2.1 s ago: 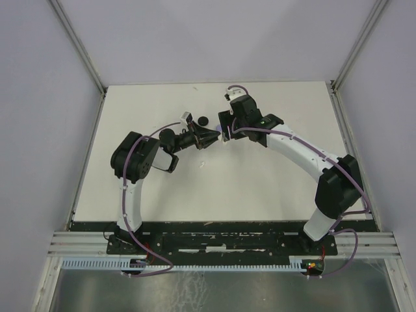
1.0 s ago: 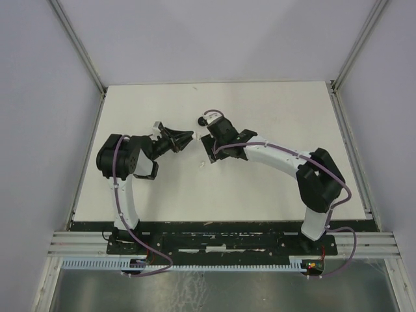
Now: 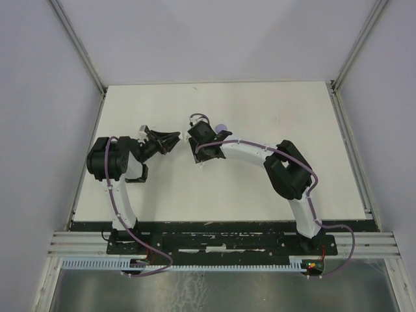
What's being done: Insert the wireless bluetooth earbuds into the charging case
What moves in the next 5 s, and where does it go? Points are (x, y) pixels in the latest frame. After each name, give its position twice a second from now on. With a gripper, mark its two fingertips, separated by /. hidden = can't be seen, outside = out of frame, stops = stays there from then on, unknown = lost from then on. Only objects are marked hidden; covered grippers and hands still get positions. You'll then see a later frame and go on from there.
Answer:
robot's right gripper: (198, 159)/(208, 155) (198, 162)/(208, 158) (201, 164)/(211, 160) (204, 165)/(214, 161) (207, 166)/(217, 161) (204, 165)/(214, 159) (197, 162)/(207, 156) (199, 164)/(208, 159) stops

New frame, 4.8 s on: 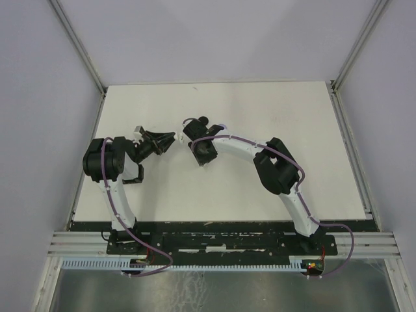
white charging case: (179, 137) (179, 137) (183, 137) (208, 138) (218, 144) (222, 144) (223, 143) (223, 141) stops
white earbud: (205, 164) (205, 164) (209, 160) hidden (231, 127) (227, 132) (225, 135) stops
robot's left gripper: (176, 136)/(175, 134) (176, 136)/(175, 134) (178, 137)/(177, 134) (206, 136)/(205, 134) (216, 142)/(216, 139) (221, 142)/(220, 140) (222, 141)/(221, 138) (222, 138)/(221, 136) (222, 138)/(221, 135) stops
robot's right gripper: (202, 164)/(208, 161) (203, 164)/(206, 162) (214, 151)/(217, 150) (233, 128)/(236, 127) (230, 127)/(233, 125) (225, 133)/(227, 130) (224, 135)/(227, 133) stops

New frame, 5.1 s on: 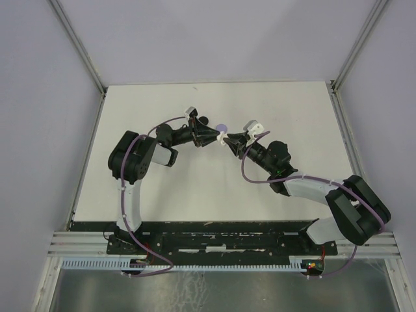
white charging case: (222, 138) (222, 137) (222, 136) (217, 135) (220, 135) (222, 137) (223, 139) (221, 133) (220, 129) (221, 131) (222, 133)
white earbud: (224, 135) (224, 135) (224, 134) (219, 133) (221, 133) (223, 135) (224, 137) (222, 132) (221, 127) hidden hidden
robot's right gripper: (224, 138)/(227, 135) (228, 134)/(240, 125) (232, 126)/(248, 121) (236, 143)/(253, 138) (231, 146)/(247, 142) (230, 144)/(246, 139) (230, 142)/(246, 138) (233, 146)/(250, 142) (223, 144)/(240, 139) (221, 137)/(239, 133) (232, 135)/(252, 132)

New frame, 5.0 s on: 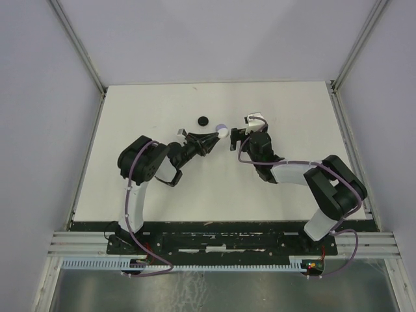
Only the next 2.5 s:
white charging case: (222, 133) (211, 134) (209, 140) (207, 144) stops
robot's left gripper: (219, 136)/(218, 134) (205, 139)/(205, 136) (203, 142)/(205, 140) (200, 148)/(203, 144) (167, 146)/(171, 140) (122, 151)/(131, 135)
robot's right gripper: (232, 135)/(252, 132) (243, 128)/(265, 128) (243, 132)/(265, 131) (256, 130)/(277, 133) (277, 130)/(297, 138) (293, 123)/(311, 136)

